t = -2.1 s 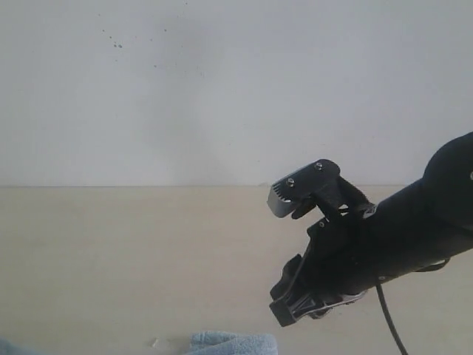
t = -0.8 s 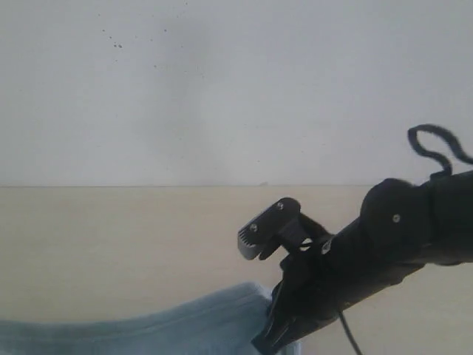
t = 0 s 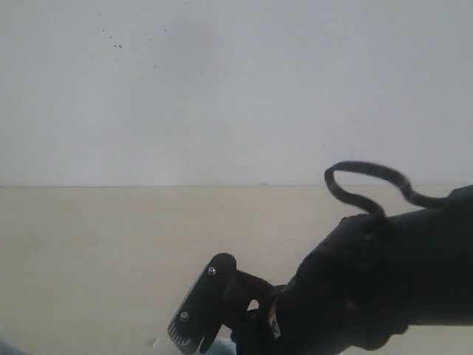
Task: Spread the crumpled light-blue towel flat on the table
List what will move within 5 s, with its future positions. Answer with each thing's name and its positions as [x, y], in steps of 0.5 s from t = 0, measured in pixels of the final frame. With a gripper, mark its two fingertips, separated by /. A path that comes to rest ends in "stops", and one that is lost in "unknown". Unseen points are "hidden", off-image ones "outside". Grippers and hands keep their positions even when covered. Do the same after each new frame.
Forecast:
light-blue towel: [211, 351] [249, 342] [261, 334] [259, 334] [261, 334] [262, 334] [262, 334] [267, 331] [275, 328] [286, 324] [306, 319]
robot's right gripper: outside [210, 353]/[238, 303] [311, 283]/[338, 252] outside/[336, 332] outside/[341, 327] outside/[345, 338] outside outside [374, 334]/[375, 332] outside outside

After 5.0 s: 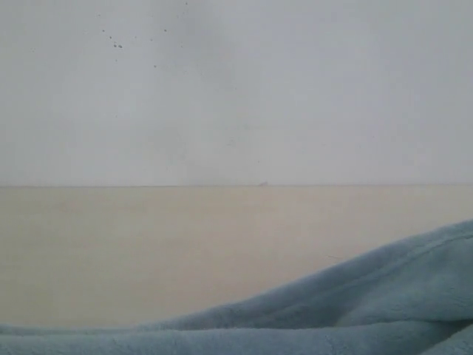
light-blue towel: [303, 319] [355, 314] [320, 307] [285, 300] [258, 305] [231, 311] [214, 314] stops
robot's left gripper: outside outside outside outside outside/[1, 226] outside/[2, 247] outside outside outside outside outside
robot's right gripper: outside outside [461, 206]/[463, 204] outside [362, 207]/[364, 205] [361, 221]/[399, 197] [387, 301]/[427, 276] [397, 314]/[434, 307] [373, 316]/[410, 326] [355, 313]/[388, 326] [419, 272]/[425, 273]

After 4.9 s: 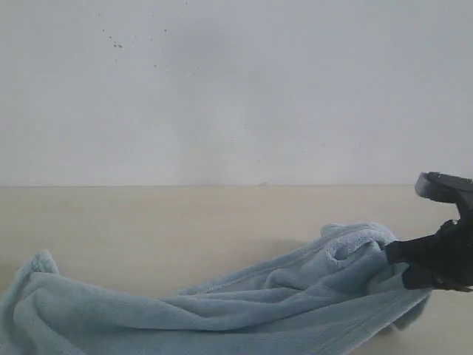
light-blue towel: [213, 313] [218, 313] [222, 313] [222, 313] [222, 313] [222, 313] [222, 313] [222, 313] [222, 313] [227, 315] [227, 319]
robot's right gripper: [404, 283]/[409, 284] [434, 240]/[441, 240] [434, 242]/[440, 242] [435, 236]/[441, 237] [431, 246]/[438, 246] [432, 244]/[438, 244] [432, 243]/[438, 243] [431, 246]/[438, 246] [431, 245]/[438, 245] [430, 249]/[437, 249] [423, 347]/[429, 346]

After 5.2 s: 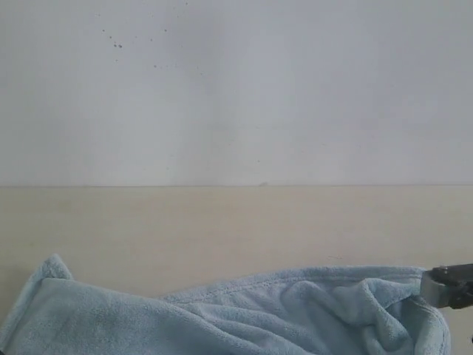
robot's left gripper: outside outside outside outside outside outside outside outside outside outside [48, 278]/[51, 280]
robot's right gripper: outside outside outside outside outside outside outside outside outside [324, 309]/[325, 308] outside

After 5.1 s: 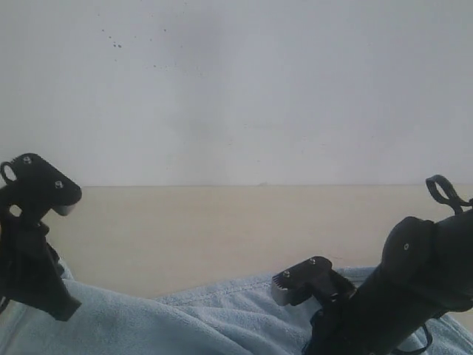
robot's left gripper: [55, 272]/[57, 274] [64, 283]/[67, 285] [44, 269]/[46, 271] [57, 276]/[60, 278] [49, 272]/[51, 273] [63, 246]/[66, 246] [67, 245]/[69, 245] [74, 243]/[77, 244] [79, 243]/[81, 243] [81, 242]/[84, 243] [84, 253]/[86, 254]
robot's right gripper: outside outside outside [253, 349]/[254, 349] [245, 347]/[245, 346] [246, 340]/[247, 339] [238, 311]/[239, 311] [223, 290]/[223, 290] [232, 290]/[233, 289] [226, 222]/[227, 221] [213, 239]/[214, 239]

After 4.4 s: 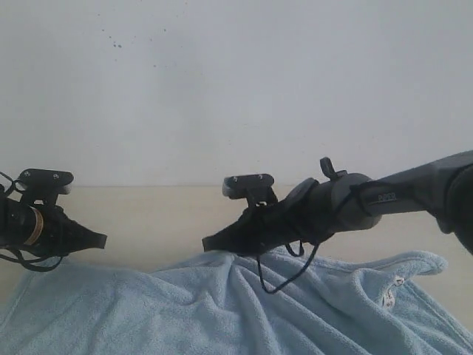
robot's left gripper: [81, 242]/[83, 243] [83, 251]/[85, 251] [85, 252]/[87, 253] [92, 250]/[95, 251] [94, 250]/[96, 250] [93, 240]/[96, 241] [98, 200]/[100, 201] [80, 197]/[82, 197] [44, 216]/[47, 217] [41, 250]/[43, 251] [1, 257]/[5, 258]
robot's right gripper: [231, 247]/[232, 246] [212, 227]/[213, 227] [210, 266]/[211, 266] [203, 240]/[204, 240] [215, 240]/[216, 240] [239, 234]/[240, 233] [259, 238]/[260, 237] [305, 248]/[306, 247] [369, 323]/[370, 322] [370, 322]/[372, 322] [353, 292]/[355, 291]

